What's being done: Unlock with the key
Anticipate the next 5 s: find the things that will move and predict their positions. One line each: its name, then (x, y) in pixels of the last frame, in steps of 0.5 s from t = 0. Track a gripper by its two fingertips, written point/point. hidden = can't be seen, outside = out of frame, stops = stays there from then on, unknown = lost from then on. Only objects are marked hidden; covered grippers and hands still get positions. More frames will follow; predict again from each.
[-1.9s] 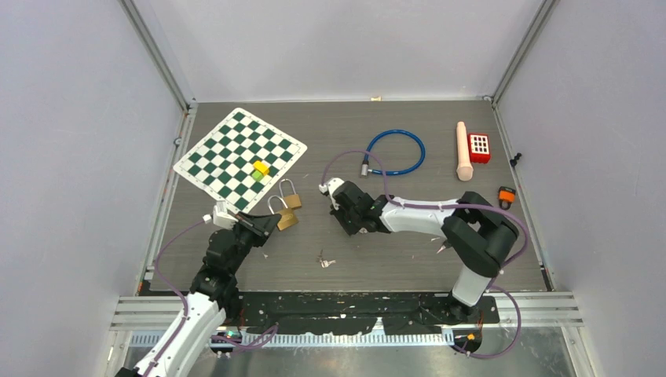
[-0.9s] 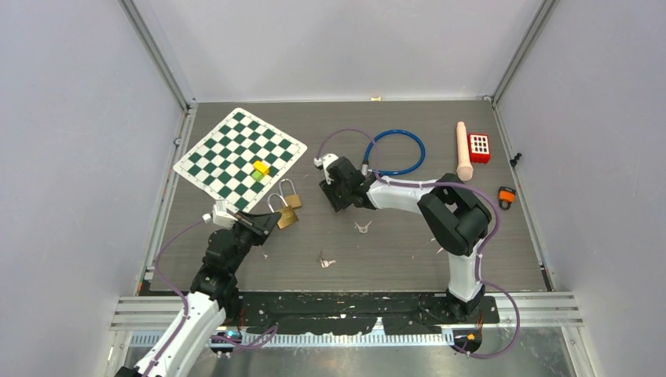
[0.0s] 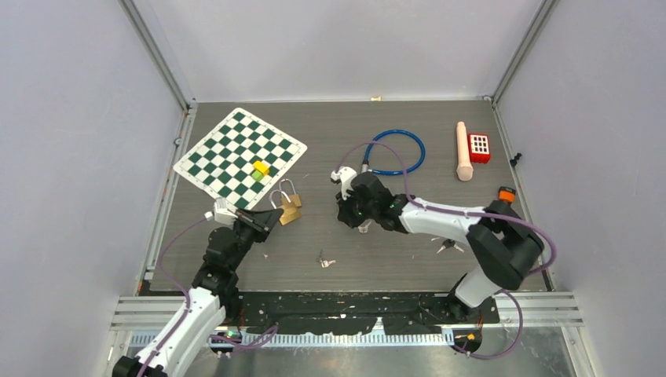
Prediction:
brass padlock with steel shackle: (286, 207) (289, 199) (287, 188) (286, 176) (285, 173) stops
small silver key: hidden (327, 211) (315, 203) (302, 195) stops
robot's left gripper: (279, 209)/(280, 208) (282, 200)/(282, 199) (277, 181)/(277, 180) (276, 177)/(276, 176) stops
robot's right gripper: (340, 218)/(340, 217) (332, 216)/(332, 216) (314, 203)/(315, 203) (305, 198)/(306, 198) stops

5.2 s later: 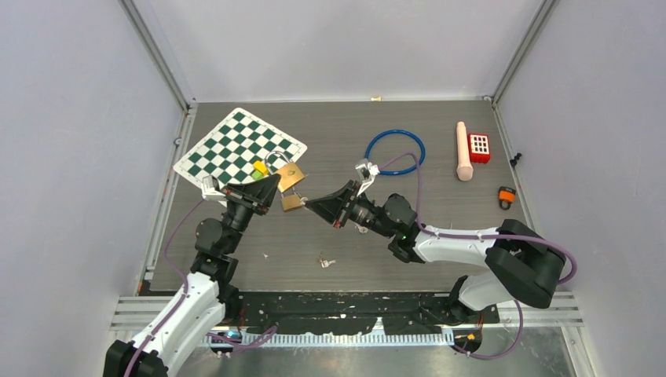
small silver key: (302, 198) (303, 197) (303, 196) (303, 196) (303, 196) (303, 195) (304, 194) (305, 188) (307, 181) (309, 173) (309, 185)
robot's left gripper: (278, 174)/(277, 173) (278, 174)/(277, 174) (279, 175)/(278, 174) (279, 175)/(279, 174) (280, 176)/(280, 175) (280, 176)/(280, 175) (283, 176)/(282, 175) (288, 177)/(287, 176) (289, 178)/(289, 177) (294, 180)/(294, 179) (289, 179)/(289, 179)
robot's right gripper: (306, 203)/(307, 202) (307, 201)/(307, 201) (307, 200)/(308, 200) (307, 200)/(308, 200) (307, 200)/(307, 200) (308, 198)/(308, 198) (308, 197)/(308, 197) (307, 194)/(307, 194) (313, 183)/(313, 183) (313, 171)/(313, 171) (309, 192)/(309, 190)

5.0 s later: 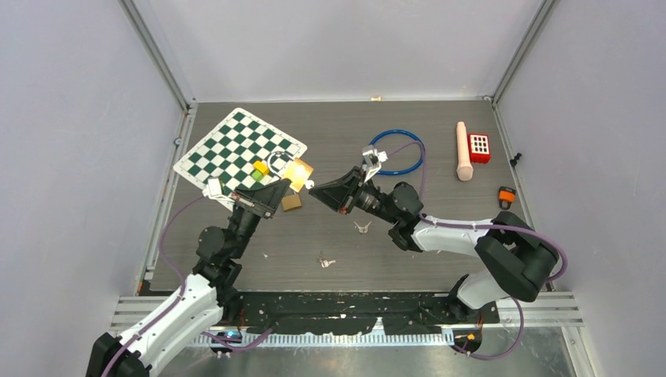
brass padlock with steel shackle: (291, 171) (297, 174) (302, 177) (301, 174) (300, 177) (299, 177) (300, 177) stops
small silver key: (309, 184) (313, 187) (317, 188) (317, 191) stops
robot's left gripper: (289, 179)/(289, 179) (291, 180)/(291, 180) (296, 184)/(296, 183) (296, 182)/(296, 182) (300, 182)/(298, 180) (304, 178)/(303, 177) (302, 182)/(302, 181) (305, 180)/(305, 179) stops
robot's right gripper: (309, 191)/(310, 189) (310, 196)/(312, 187) (314, 182)/(316, 177) (315, 178)/(315, 178) (313, 180)/(314, 180) (311, 178)/(312, 178) (330, 179)/(336, 172) (329, 204)/(338, 187) (320, 203)/(325, 192) (317, 201)/(320, 193) (319, 192)/(320, 191)

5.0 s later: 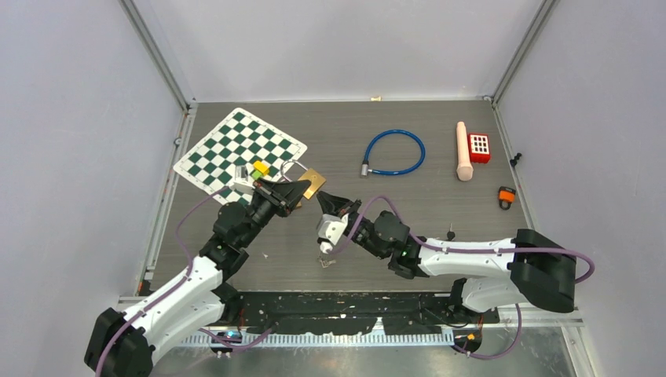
brass padlock with steel shackle: (305, 179) (309, 177) (313, 177) (315, 178) (318, 180) (324, 192) (330, 210) (342, 209) (338, 190) (337, 193) (339, 198)
small silver key: (319, 194) (324, 193) (328, 194) (330, 195) (334, 198) (339, 204) hidden hidden hidden hidden hidden
robot's left gripper: (309, 182)/(309, 181) (311, 179)/(311, 178) (317, 181)/(316, 180) (320, 182)/(320, 182) (321, 181)/(320, 180) (313, 179)/(317, 173) (308, 198)/(316, 189) (306, 212)/(322, 198) (313, 202)/(324, 192) (322, 190)/(325, 186) (325, 196)/(326, 195)
robot's right gripper: (319, 192)/(320, 192) (319, 195)/(335, 178) (331, 183)/(342, 175) (327, 180)/(329, 177) (326, 180)/(326, 179) (331, 190)/(332, 189) (337, 206)/(339, 203) (346, 208)/(349, 204) (347, 188)/(349, 185) (343, 189)/(346, 186) (348, 200)/(351, 196)

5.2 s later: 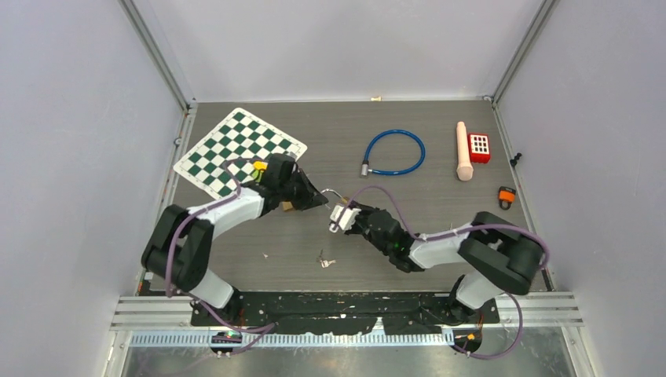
brass padlock with steel shackle: (290, 196) (290, 196) (290, 196) (290, 196) (290, 196) hidden hidden (292, 182) (291, 183) (290, 184) (294, 215)
robot's left gripper: (326, 201)/(326, 200) (326, 186)/(326, 185) (303, 186)/(320, 181) (259, 184)/(286, 171) (225, 219)/(252, 202) (222, 224)/(250, 208) (231, 222)/(258, 207) (255, 199)/(282, 186) (277, 186)/(304, 178) (285, 193)/(300, 190) (292, 233)/(307, 225)
robot's right gripper: (348, 205)/(350, 201) (338, 203)/(340, 193) (336, 202)/(351, 181) (328, 194)/(350, 179) (280, 207)/(300, 192) (286, 209)/(296, 201) (317, 233)/(323, 226) (350, 206)/(368, 196) (366, 219)/(384, 210) (365, 222)/(384, 213) (363, 229)/(378, 219)

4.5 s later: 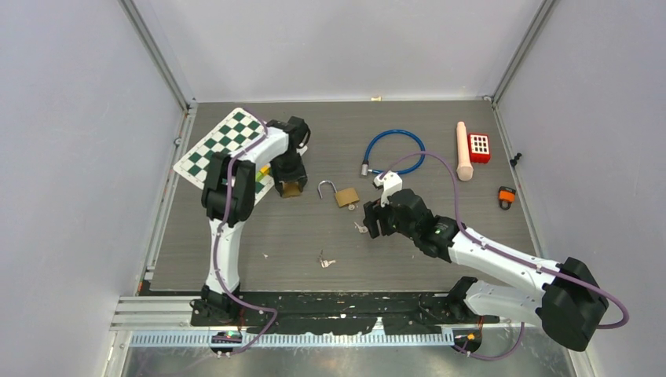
brass padlock with steel shackle: (290, 184) (294, 216) (299, 226) stops
pair of silver keys on a ring: (362, 227) (362, 227) hidden hidden hidden (363, 237) hidden hidden (357, 244) hidden hidden
robot's left gripper: (287, 194)/(300, 191) (293, 237)/(311, 228) (296, 239)/(317, 221) (287, 230)/(308, 217) (297, 219)/(316, 210) (306, 219)/(322, 209) (298, 221)/(317, 212) (297, 220)/(316, 212) (301, 221)/(320, 213) stops
robot's right gripper: (365, 222)/(383, 212) (362, 230)/(378, 220) (355, 231)/(369, 222) (360, 230)/(364, 227) (360, 236)/(362, 234) (356, 228)/(366, 222) (358, 243)/(374, 234) (356, 238)/(358, 237) (350, 238)/(350, 238) (353, 244)/(363, 235) (356, 246)/(359, 244)

